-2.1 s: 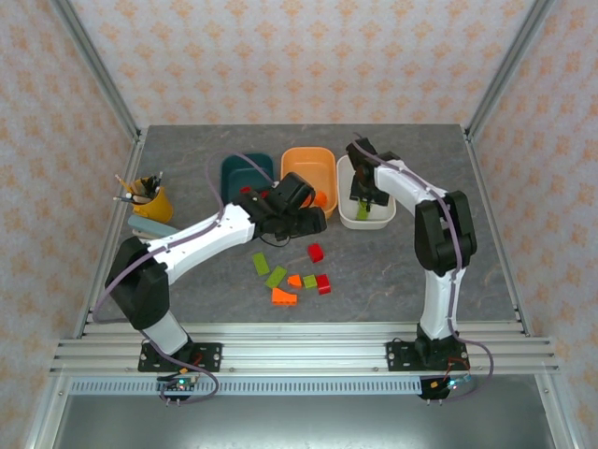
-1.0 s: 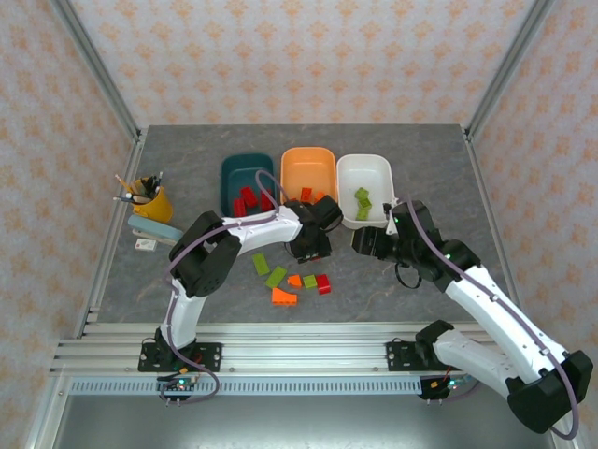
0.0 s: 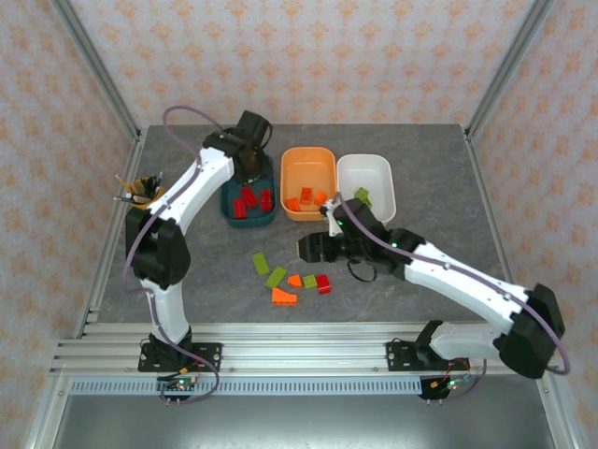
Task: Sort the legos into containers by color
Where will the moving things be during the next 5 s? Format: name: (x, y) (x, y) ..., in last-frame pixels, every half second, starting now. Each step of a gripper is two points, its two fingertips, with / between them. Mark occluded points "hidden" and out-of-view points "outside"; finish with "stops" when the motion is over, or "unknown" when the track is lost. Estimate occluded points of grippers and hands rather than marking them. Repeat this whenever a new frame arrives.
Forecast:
long green lego brick: (261, 263) (261, 263) (261, 263) (261, 263) (261, 263) (261, 263) hidden (360, 178) stops
robot's left gripper: (254, 178)/(264, 175) (254, 179)/(262, 176) (241, 174)/(259, 167) (191, 209)/(213, 195) (182, 284)/(200, 267) (197, 307)/(213, 289) (222, 278)/(238, 262) (272, 234)/(292, 222) (278, 226)/(298, 215) (273, 263)/(294, 257) (261, 298)/(283, 282)
robot's right gripper: (301, 247)/(320, 244) (276, 229)/(296, 226) (261, 256)/(281, 247) (248, 269)/(268, 259) (253, 271)/(269, 263) (258, 265)/(267, 262) (310, 198)/(319, 198) (358, 175)/(366, 177) (353, 171)/(369, 175) (334, 199)/(354, 200) (321, 254)/(341, 252)

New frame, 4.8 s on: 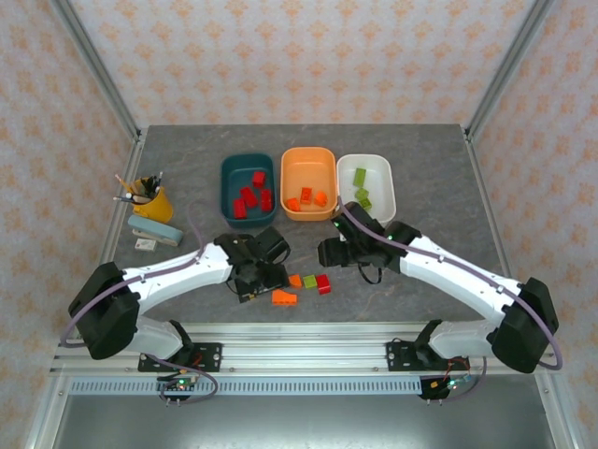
long sloped orange lego brick: (284, 297) (284, 297) (284, 297) (278, 295) (268, 235) hidden hidden (296, 181) stops
robot's left gripper: (256, 295)/(282, 286) (272, 308)/(288, 284) (277, 309)/(286, 290) (278, 298)/(281, 293) (266, 237)/(269, 230) (299, 167)/(305, 164) (291, 180)/(305, 175) (273, 164)/(294, 156) (195, 268)/(217, 253) (185, 285)/(206, 267) (189, 284)/(210, 266)
robot's right gripper: (325, 254)/(344, 251) (322, 254)/(341, 252) (325, 255)/(344, 253) (325, 254)/(345, 253) (330, 219)/(350, 220) (328, 204)/(347, 209) (331, 213)/(350, 219) (313, 233)/(333, 233) (266, 275)/(290, 260) (261, 281)/(285, 266) (265, 277)/(283, 268)

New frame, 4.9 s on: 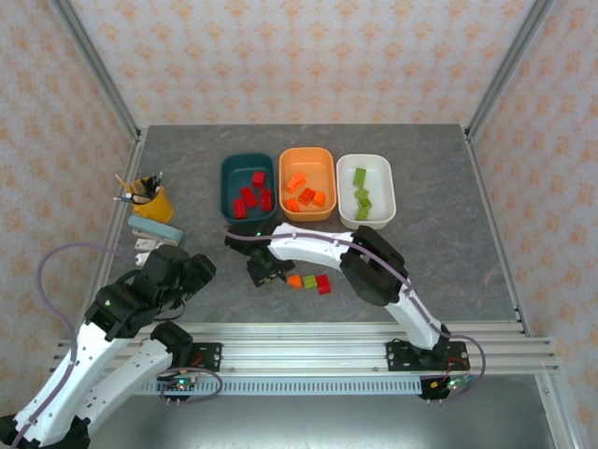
long green lego brick: (271, 273) (276, 261) hidden hidden (375, 184) stops
red stepped lego brick: (322, 283) (322, 283) (322, 283) (322, 283) (322, 283) (322, 283) (322, 283) (322, 283) (322, 270) (315, 238) (262, 181)
small square green lego brick: (309, 282) (309, 282) (309, 282) (309, 282) (309, 282) hidden hidden hidden hidden (306, 269) (306, 269)
robot's left gripper: (188, 284)/(209, 266) (204, 279)/(223, 263) (253, 251)/(275, 240) (272, 232)/(295, 223) (281, 237)/(305, 233) (305, 270)/(330, 264) (313, 297)/(337, 289) (314, 290)/(330, 285) (318, 280)/(326, 278) (311, 238)/(320, 236) (251, 173)/(258, 170)
robot's right gripper: (264, 278)/(283, 268) (272, 264)/(289, 256) (352, 186)/(369, 194) (368, 174)/(375, 189) (367, 159)/(377, 183) (368, 164)/(388, 187) (379, 237)/(402, 253) (381, 241)/(404, 257) (374, 244)/(396, 259) (362, 240)/(383, 252) (300, 218)/(322, 225)

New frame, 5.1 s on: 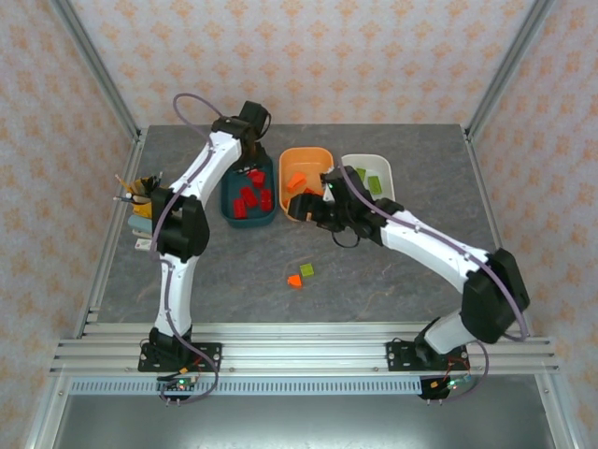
red stepped lego brick: (251, 170) (242, 175) (242, 181) stops
small square green lego brick: (306, 269) (306, 269) (306, 269) (306, 269) (306, 269) (327, 246) (352, 216) (359, 204) (351, 205) stops
robot's left gripper: (246, 169)/(253, 166) (236, 174)/(244, 171) (230, 166)/(248, 161) (234, 201)/(258, 195) (203, 259)/(225, 249) (207, 262)/(229, 251) (238, 245)/(260, 237) (262, 240)/(284, 234) (269, 253)/(292, 247) (276, 279)/(302, 275) (285, 284)/(303, 283)
robot's right gripper: (291, 210)/(313, 217) (281, 199)/(302, 206) (280, 233)/(305, 232) (294, 259)/(317, 257) (299, 266)/(318, 264) (305, 269)/(316, 269) (343, 215)/(353, 217) (353, 196)/(362, 199) (348, 196)/(365, 202) (342, 210)/(363, 215) (346, 233)/(367, 238)

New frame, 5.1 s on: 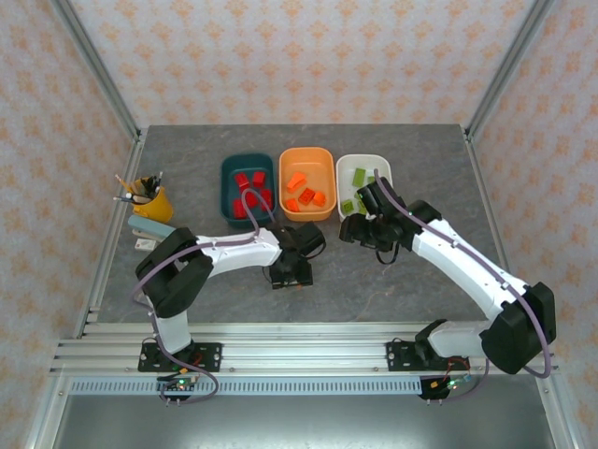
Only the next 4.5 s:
small rounded orange lego brick: (294, 281) (296, 276) hidden hidden hidden (318, 179) stops
robot's left gripper: (286, 285)/(304, 283) (293, 278)/(301, 278) (304, 231)/(312, 230) (310, 174)/(317, 172) (309, 179)/(322, 175) (280, 164)/(312, 154) (203, 225)/(239, 216) (161, 240)/(199, 235) (164, 224)/(197, 217) (173, 219)/(205, 213)
robot's right gripper: (346, 234)/(367, 240) (347, 236)/(368, 242) (348, 224)/(367, 230) (340, 203)/(358, 211) (337, 191)/(355, 202) (354, 181)/(382, 195) (399, 204)/(435, 219) (409, 227)/(445, 236) (410, 216)/(443, 224) (405, 208)/(437, 216)

